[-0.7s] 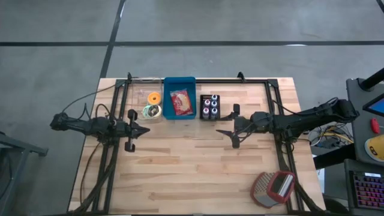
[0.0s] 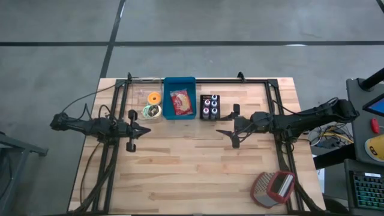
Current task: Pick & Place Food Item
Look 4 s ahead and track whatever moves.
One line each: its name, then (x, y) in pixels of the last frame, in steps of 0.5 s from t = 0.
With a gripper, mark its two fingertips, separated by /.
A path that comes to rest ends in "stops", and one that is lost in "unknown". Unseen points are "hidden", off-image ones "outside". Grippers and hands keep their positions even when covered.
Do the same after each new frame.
robot's right gripper: (216, 130)/(216, 121) (216, 130)/(216, 121) (217, 130)/(217, 121) (227, 130)/(227, 121) (235, 132)/(235, 124) (239, 133)/(239, 125) (244, 134)/(243, 126) stops

